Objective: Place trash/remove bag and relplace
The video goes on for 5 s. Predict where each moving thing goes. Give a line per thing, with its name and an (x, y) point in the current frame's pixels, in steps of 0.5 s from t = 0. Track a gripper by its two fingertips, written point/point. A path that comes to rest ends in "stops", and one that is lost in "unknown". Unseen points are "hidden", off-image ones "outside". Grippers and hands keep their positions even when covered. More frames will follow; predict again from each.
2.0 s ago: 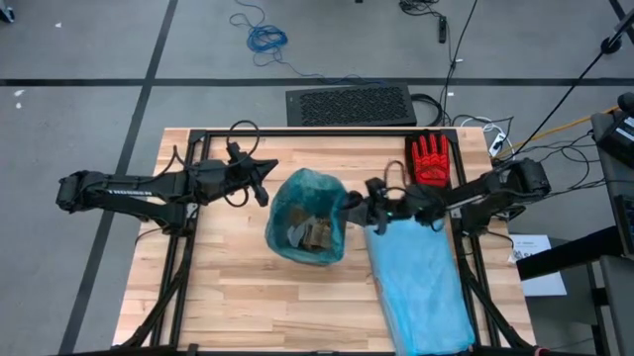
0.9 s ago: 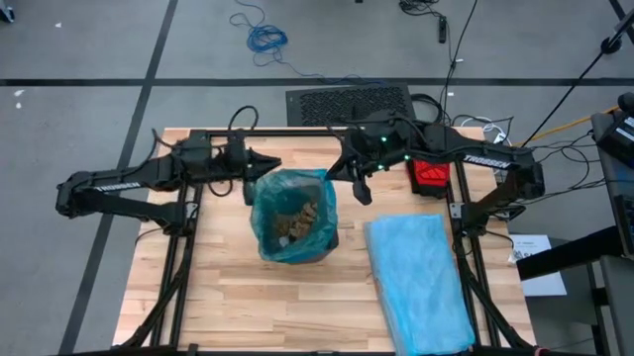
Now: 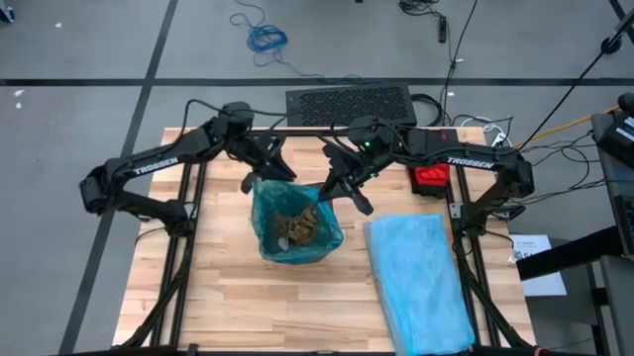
blue trash bag with scraps: (295, 222) (295, 222) (295, 221) (291, 213) (284, 201) (284, 202) (283, 202) (279, 198) (279, 194) (282, 191) (282, 186)
robot's left gripper: (295, 179)/(293, 182) (300, 188)/(295, 194) (312, 187)/(311, 190) (298, 162)/(298, 162) (283, 146)/(283, 146) (277, 143)/(277, 143) (274, 142)/(274, 142) (274, 142)/(274, 142) (274, 142)/(274, 142) (271, 138)/(271, 138) (266, 129)/(266, 129)
robot's right gripper: (317, 200)/(317, 200) (317, 199)/(317, 199) (317, 199)/(317, 199) (316, 181)/(316, 181) (315, 157)/(315, 155) (320, 191)/(318, 175) (328, 231)/(322, 221) (309, 226)/(305, 221) (309, 181)/(309, 181) (322, 174)/(322, 174) (313, 197)/(313, 182)

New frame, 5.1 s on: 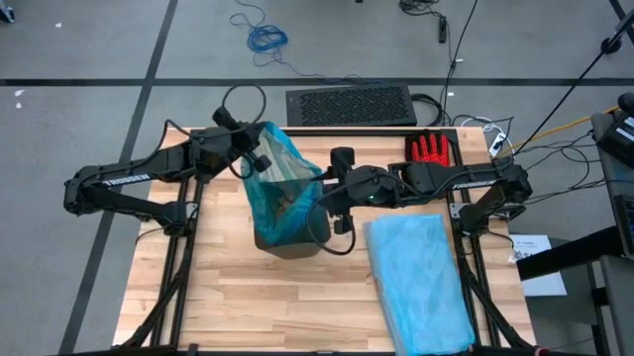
blue trash bag with scraps: (281, 184) (276, 170) (272, 160) (273, 159) (273, 159) (274, 158) (274, 158) (274, 159) stops
small gray trash bin: (291, 218) (285, 207) (284, 202) (281, 199) (277, 195) (274, 193) stops
robot's left gripper: (264, 123)/(264, 123) (258, 105)/(258, 105) (255, 94)/(255, 94) (256, 94)/(256, 94) (256, 94)/(256, 94) (259, 98)/(259, 98) (249, 101)/(249, 101) (251, 115)/(256, 121) (252, 129)/(258, 140) (263, 176)/(264, 186) (260, 181)/(261, 191)
robot's right gripper: (312, 197)/(312, 180) (309, 208)/(307, 188) (299, 227)/(294, 213) (284, 198)/(280, 188) (284, 200)/(278, 193) (280, 186)/(278, 184) (298, 155)/(298, 155) (300, 154)/(300, 154) (305, 148)/(305, 148) stops

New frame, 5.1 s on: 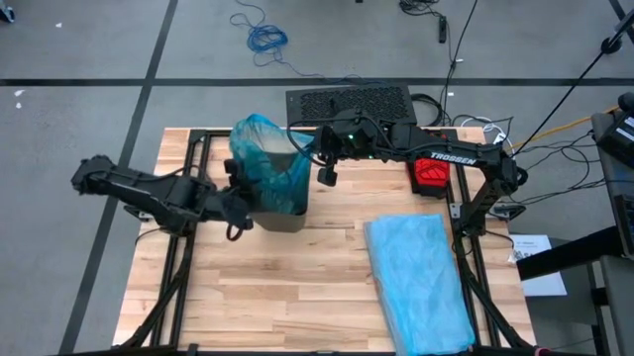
blue trash bag with scraps: (271, 163) (272, 162) (272, 165) (272, 166) (274, 171) (277, 170) (277, 168) (276, 167) (277, 171) (284, 175) (281, 175)
robot's left gripper: (261, 180)/(262, 189) (262, 181)/(263, 183) (255, 167)/(255, 167) (248, 153)/(248, 153) (240, 136)/(240, 136) (235, 131)/(235, 131) (238, 130)/(238, 130) (232, 123)/(232, 123) (241, 135)/(241, 135) (252, 160)/(252, 160) (247, 169)/(247, 169)
robot's right gripper: (306, 148)/(306, 148) (306, 147)/(306, 147) (306, 148)/(306, 148) (302, 162)/(302, 162) (298, 171)/(298, 170) (299, 170)/(299, 158) (313, 167)/(314, 150) (307, 158)/(310, 144) (309, 153)/(309, 153) (327, 186)/(327, 186) (320, 188)/(318, 180)

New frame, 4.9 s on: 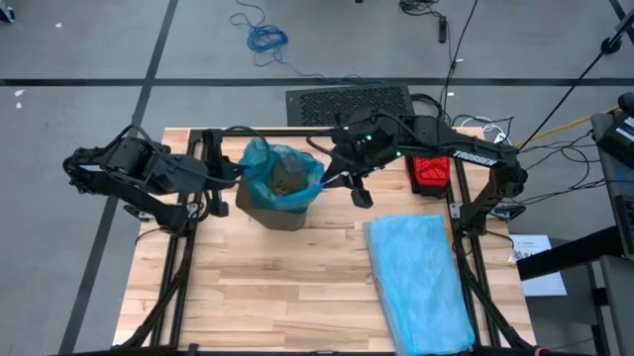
robot's left gripper: (250, 168)/(250, 168) (248, 180)/(248, 180) (256, 192)/(256, 192) (256, 193)/(256, 193) (255, 192)/(255, 192) (242, 178)/(242, 178) (236, 170)/(236, 170) (236, 167)/(236, 167) (241, 171)/(241, 171) stops
robot's right gripper: (322, 187)/(321, 183) (314, 157)/(318, 141) (300, 138)/(307, 133) (286, 155)/(289, 153) (288, 147)/(288, 147) (333, 151)/(333, 141) (346, 189)/(346, 174) (335, 178)/(340, 167) (317, 183)/(320, 169) (281, 190)/(281, 176) (278, 199)/(277, 186)

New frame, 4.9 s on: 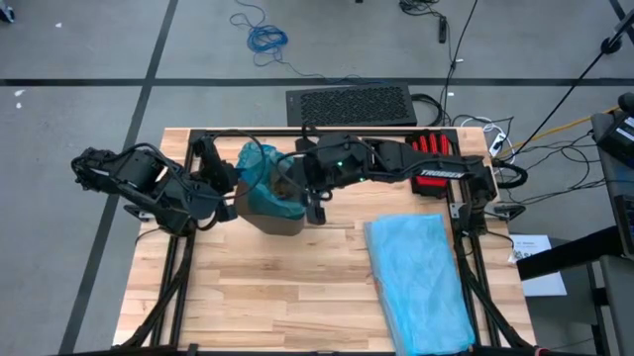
robot's left gripper: (245, 171)/(245, 171) (245, 170)/(245, 170) (245, 168)/(245, 168) (251, 173)/(251, 174) (250, 167)/(255, 179) (242, 169)/(249, 184) (228, 162)/(235, 178) (249, 210)/(251, 227) (254, 190)/(264, 201) (259, 180)/(271, 187) (270, 176)/(272, 176)
robot's right gripper: (278, 198)/(277, 185) (280, 197)/(279, 184) (278, 201)/(277, 189) (273, 194)/(273, 194) (273, 184)/(273, 184) (272, 170)/(272, 170) (273, 170)/(273, 170) (274, 170)/(274, 170) (272, 174)/(272, 174) (270, 173)/(270, 173) (268, 169)/(268, 169)

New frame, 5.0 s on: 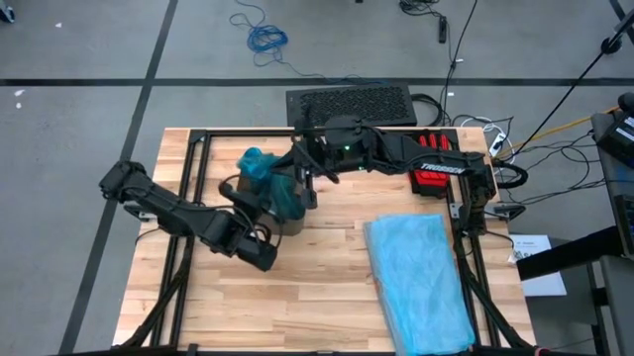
robot's left gripper: (270, 176)/(272, 176) (278, 187)/(278, 187) (276, 192)/(276, 192) (272, 192)/(272, 192) (272, 192)/(272, 192) (272, 192)/(272, 192) (273, 194)/(273, 194) (274, 196)/(274, 196) (277, 202)/(281, 207) (257, 184)/(261, 191) (242, 186)/(245, 190)
robot's right gripper: (268, 169)/(268, 169) (275, 138)/(275, 138) (293, 152)/(293, 149) (296, 181)/(294, 157) (317, 179)/(316, 154) (291, 174)/(291, 170) (287, 158)/(287, 158) (291, 146)/(291, 146) (291, 156)/(292, 138) (294, 162)/(294, 139) (300, 161)/(301, 138)

